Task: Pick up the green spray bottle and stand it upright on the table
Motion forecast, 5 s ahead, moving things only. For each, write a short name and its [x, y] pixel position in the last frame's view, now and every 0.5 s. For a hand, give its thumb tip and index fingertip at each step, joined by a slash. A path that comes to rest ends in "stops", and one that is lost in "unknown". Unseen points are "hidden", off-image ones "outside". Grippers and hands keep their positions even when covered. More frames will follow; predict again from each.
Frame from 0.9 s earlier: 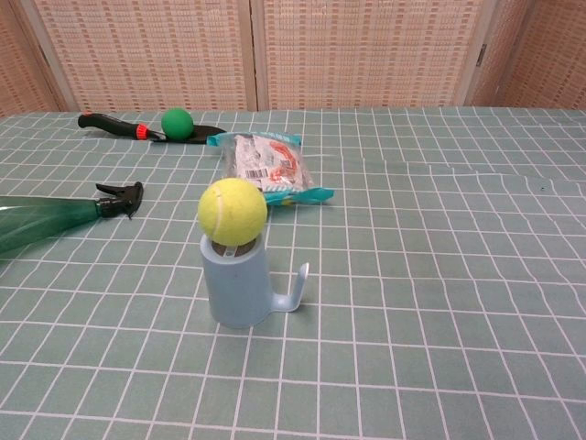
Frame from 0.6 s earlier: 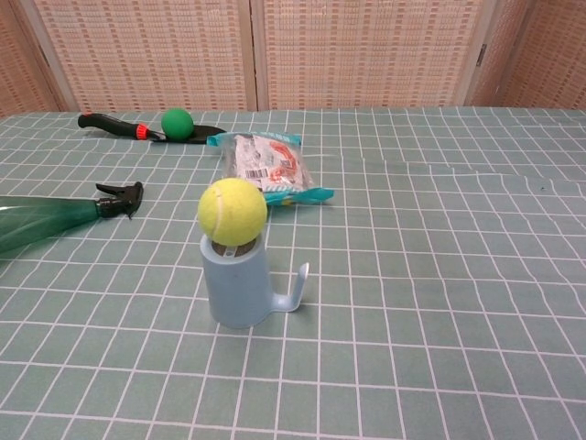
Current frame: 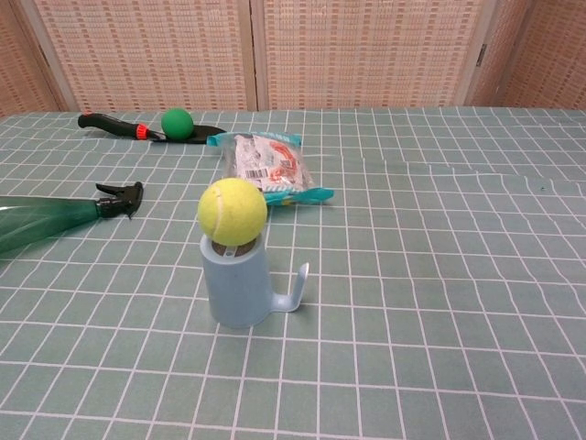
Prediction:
green spray bottle: [38, 218] [38, 218] [38, 218] [38, 218] [38, 218] [38, 218] [38, 218] [38, 218] [38, 215] [42, 187] [48, 135]
five-fingered robot hand: outside outside [82, 191]/[106, 124] [98, 204]/[104, 141] [77, 219]/[79, 158] [62, 231]/[68, 172] [57, 234]/[61, 185] [53, 237]/[53, 197] [51, 234]/[48, 197] [66, 200]/[59, 167] [82, 135]/[63, 103]

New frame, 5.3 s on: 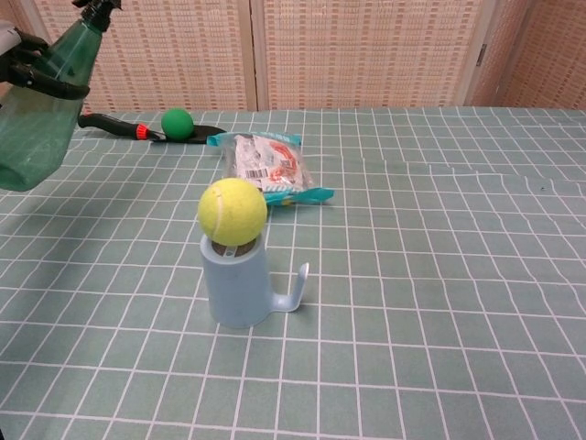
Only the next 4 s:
green spray bottle: [50, 101] [50, 92] [48, 103] [50, 117] [55, 125] [52, 126] stops
five-fingered robot hand: [88, 91]/[60, 57] [76, 66]/[38, 42] [65, 78]/[26, 63] [63, 95]/[22, 85] [73, 104]/[25, 88] [71, 105]/[11, 83] [48, 101]/[3, 76] [4, 84]/[0, 66] outside

